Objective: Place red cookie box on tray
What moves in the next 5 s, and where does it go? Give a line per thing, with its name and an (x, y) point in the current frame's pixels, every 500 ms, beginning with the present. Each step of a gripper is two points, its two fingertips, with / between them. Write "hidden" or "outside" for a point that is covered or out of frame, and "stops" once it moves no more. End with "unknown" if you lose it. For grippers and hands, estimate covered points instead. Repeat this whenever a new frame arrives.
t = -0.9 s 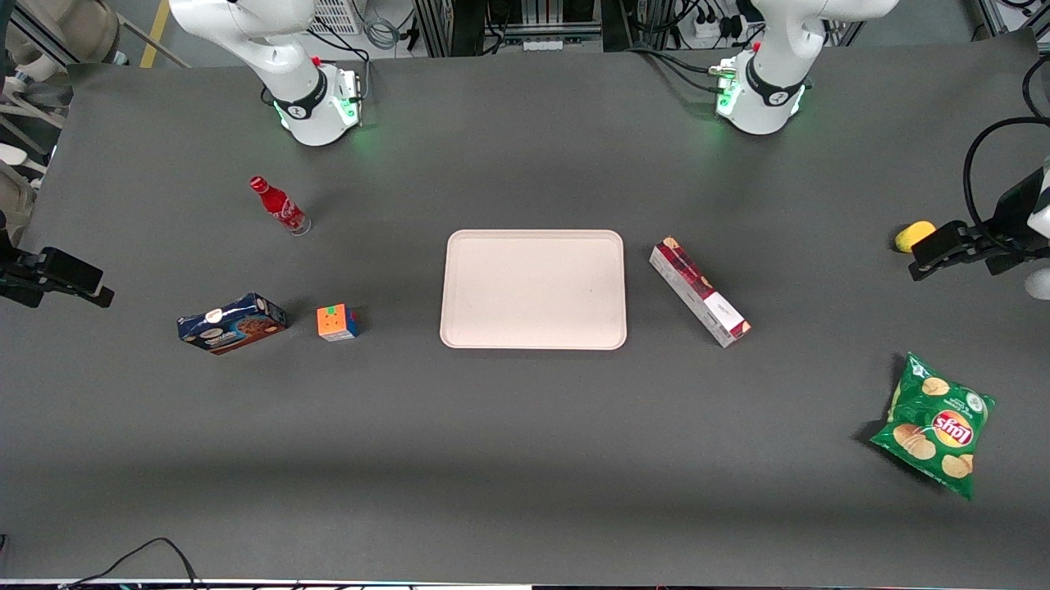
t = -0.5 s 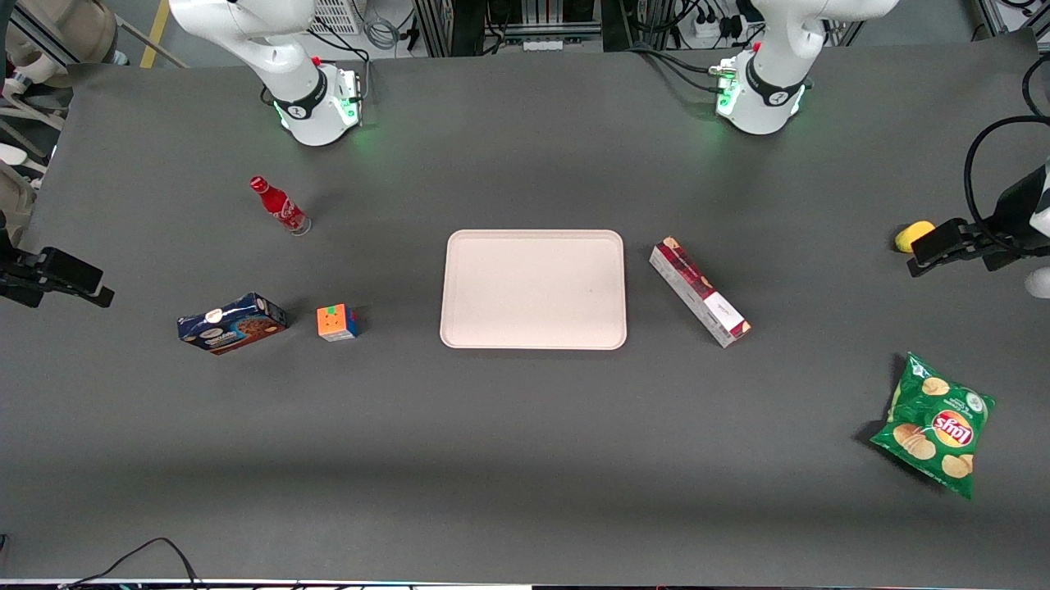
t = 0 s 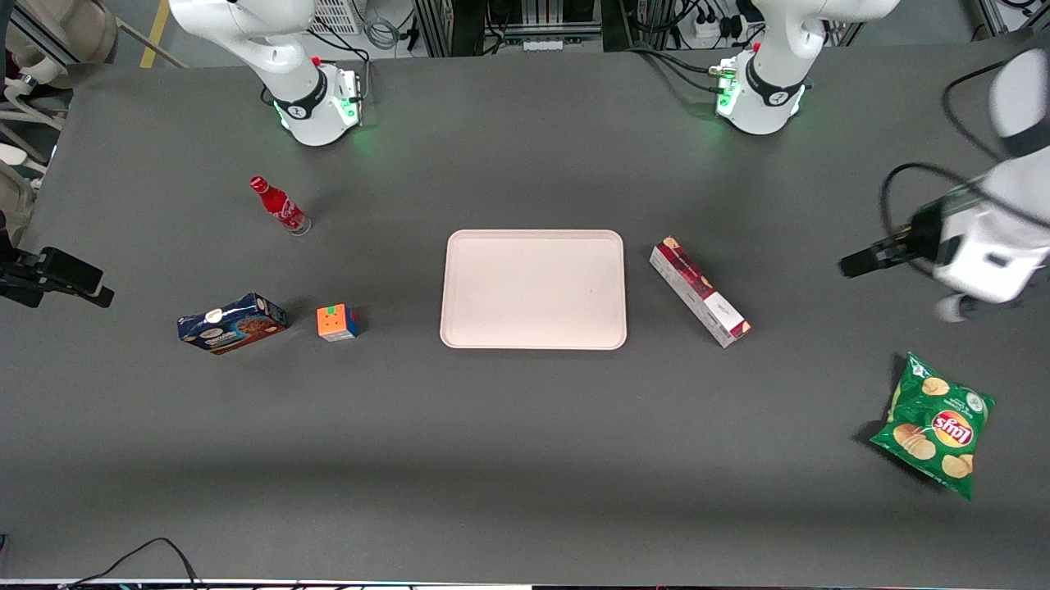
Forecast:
red cookie box: (701, 292) (701, 292) (701, 292) (701, 292) (702, 291) (712, 286) (726, 272) (698, 255) (645, 255) (617, 275) (605, 285)
gripper: (847, 268)/(902, 248) (763, 276)/(809, 254) (724, 272)/(762, 249) (690, 283)/(723, 258) (690, 292)/(719, 268) (715, 293)/(722, 287) (728, 280)/(733, 277) (703, 262)/(710, 261) (635, 246)/(642, 247) (615, 273)/(621, 273) (601, 285)/(607, 285)

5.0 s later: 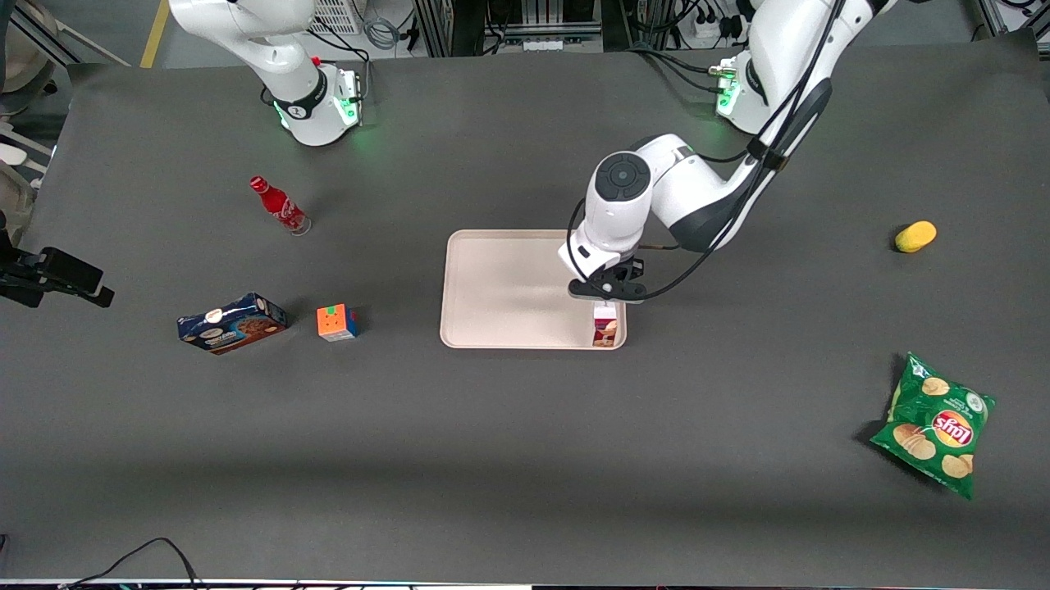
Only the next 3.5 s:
gripper: (601, 284)/(607, 285) (597, 284)/(602, 285) (591, 284)/(605, 285) (578, 294)/(623, 297) (688, 315)/(746, 319) (815, 296)/(884, 305) (910, 220)/(991, 229) (875, 202)/(953, 215)

